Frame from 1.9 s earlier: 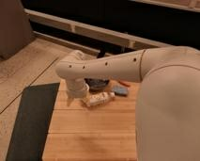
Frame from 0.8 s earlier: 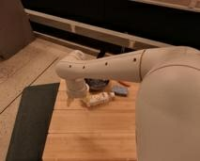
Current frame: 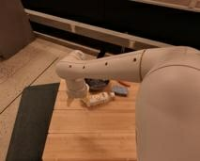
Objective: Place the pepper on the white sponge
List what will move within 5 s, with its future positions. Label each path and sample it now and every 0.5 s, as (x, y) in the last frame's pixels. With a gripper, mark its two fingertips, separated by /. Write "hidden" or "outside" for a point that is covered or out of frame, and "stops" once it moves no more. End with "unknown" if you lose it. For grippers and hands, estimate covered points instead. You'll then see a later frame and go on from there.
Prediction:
robot's right gripper: (70, 106)/(89, 103) (76, 103)/(95, 103) (106, 96)/(124, 100) (112, 95)/(130, 99) (114, 93)/(132, 97) (125, 78)/(142, 81) (125, 73)/(140, 74) (122, 74)/(136, 75) (121, 74)/(135, 73) (122, 72)/(135, 68) (119, 76)/(130, 71)

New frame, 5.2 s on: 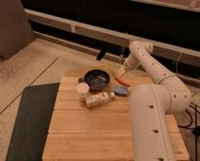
red chili pepper: (122, 81) (122, 81) (122, 81) (122, 81) (122, 81) (122, 81) (124, 80) (126, 76) (123, 72) (121, 71) (119, 71)
robot's right gripper: (117, 77)/(128, 73) (118, 80)/(129, 76) (116, 85)/(127, 80) (117, 85)/(128, 81) (118, 85)/(129, 82) (121, 85)/(127, 83) (124, 82)/(125, 82) (125, 77)/(126, 77) (122, 75)/(123, 74) (119, 73)/(119, 73) (118, 74)/(119, 74)

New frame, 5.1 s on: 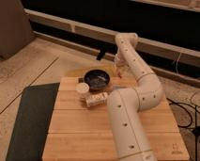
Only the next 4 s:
red chili pepper: (118, 71) (119, 72) (119, 73) (120, 77) (122, 81) (124, 86) (119, 86) (117, 89) (117, 89)
robot's right gripper: (118, 74)/(119, 74) (118, 75)/(119, 74) (118, 77)/(119, 77) (114, 77)/(115, 77) (116, 89)/(117, 89) (121, 86)/(122, 86) (113, 90)/(120, 87) (109, 92)/(125, 87) (109, 93)/(125, 88)

